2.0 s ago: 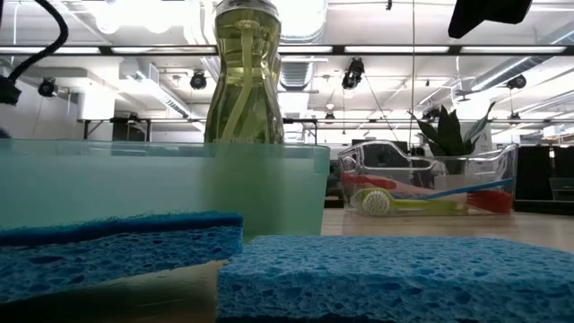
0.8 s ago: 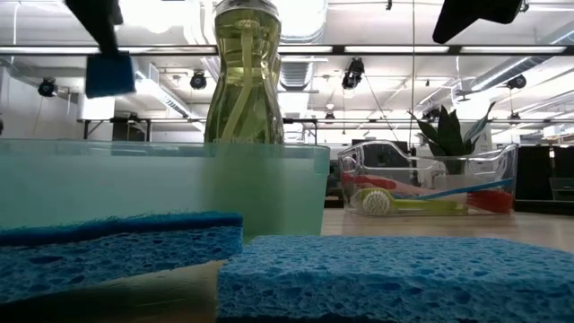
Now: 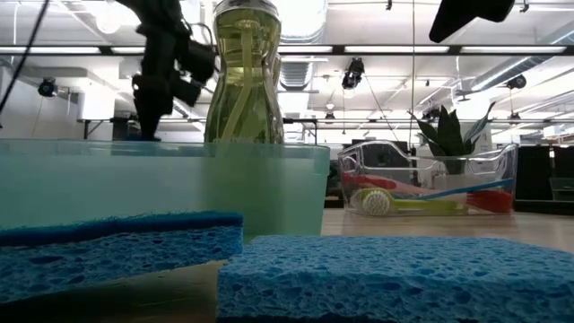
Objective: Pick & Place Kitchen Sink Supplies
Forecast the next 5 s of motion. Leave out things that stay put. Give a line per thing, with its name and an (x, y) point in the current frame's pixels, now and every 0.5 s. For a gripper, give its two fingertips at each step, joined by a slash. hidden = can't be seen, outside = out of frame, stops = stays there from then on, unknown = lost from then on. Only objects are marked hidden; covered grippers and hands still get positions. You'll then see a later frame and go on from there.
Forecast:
robot's left gripper: (150, 141)/(150, 141) (149, 167)/(149, 167) (131, 187)/(131, 187) (139, 189)/(139, 189) (137, 188)/(138, 189) (141, 142)/(147, 139) (162, 61)/(167, 48) (167, 15)/outside outside outside outside
robot's right gripper: (435, 41)/(435, 41) (426, 35)/(426, 35) (424, 31)/(424, 31) (423, 31)/(423, 31) (421, 31)/(421, 31) (415, 30)/(415, 30) outside (454, 47)/(454, 47) (481, 57)/(481, 57) (488, 82)/(488, 82) (476, 91)/(476, 91)

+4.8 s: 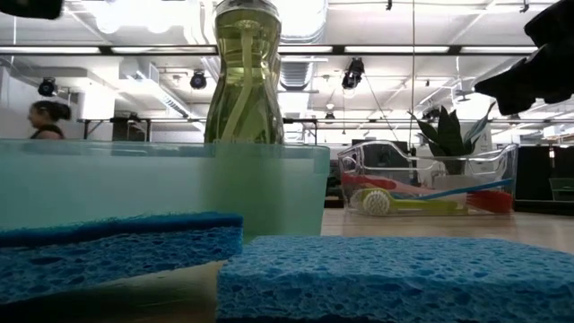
blue sponge: hidden hidden hidden hidden hidden hidden (80, 4) (173, 17) (174, 51) (151, 91) (137, 115)
robot's left gripper: outside outside outside outside outside outside outside (183, 2)/(183, 2) (153, 59)/(153, 59) (128, 92)/(128, 92) (128, 127)/(128, 127)

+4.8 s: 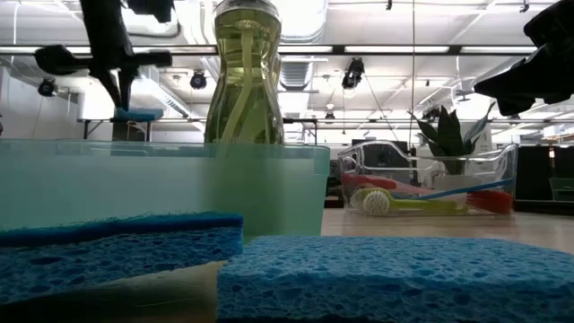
robot's left gripper: (127, 112)/(127, 112) (122, 142)/(122, 142) (112, 165)/(112, 165) (122, 180)/(122, 180) (122, 183)/(122, 183) (114, 183)/(122, 184) (139, 161)/(152, 160) (158, 122)/(170, 118) (164, 88)/(173, 79) (124, 20)/outside outside

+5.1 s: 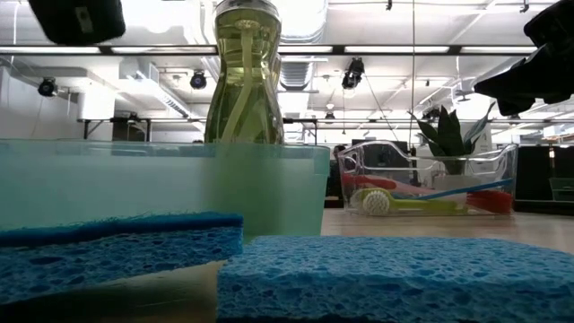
blue sponge: (109, 254) (109, 254) (109, 254) (109, 254) (109, 254) (109, 254) (106, 270) (104, 277) (101, 271) (69, 118) (88, 22)
robot's left gripper: outside (47, 36)/outside (30, 181)/outside (38, 170)/outside outside outside (16, 140)/outside outside outside outside outside

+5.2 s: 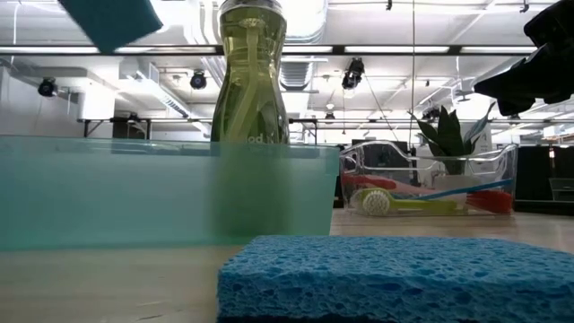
blue sponge: (109, 14) (121, 50) (110, 109) (106, 133) (106, 146) (106, 153) (109, 154) (119, 156) hidden hidden (128, 150)
robot's left gripper: outside (111, 22)/(111, 22) (110, 94)/(111, 94) (104, 141)/(104, 141) (114, 145)/(114, 145) (115, 148)/(115, 148) (117, 146)/(117, 146) (127, 149)/(127, 149) (129, 155)/(130, 155) (128, 161)/(128, 161) (139, 153)/(139, 153)

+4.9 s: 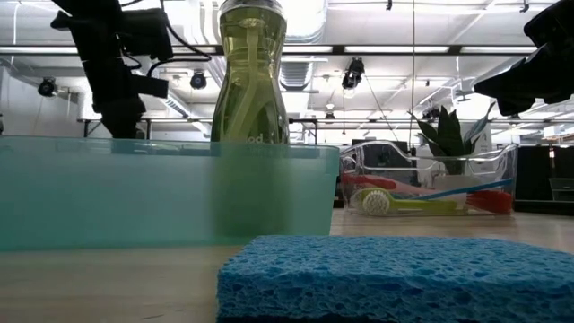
blue sponge: (398, 280) (398, 280) (398, 280) (398, 280) (398, 280) (398, 280) (398, 280) (398, 280) (398, 280) (415, 283) (411, 274)
robot's left gripper: (138, 153)/(138, 153) (138, 161)/(138, 161) (125, 168)/(126, 170) (133, 148)/(137, 148) (140, 97)/(149, 81) outside outside outside (269, 81)/(358, 7) (289, 205)/(377, 143) (323, 200)/(338, 190)

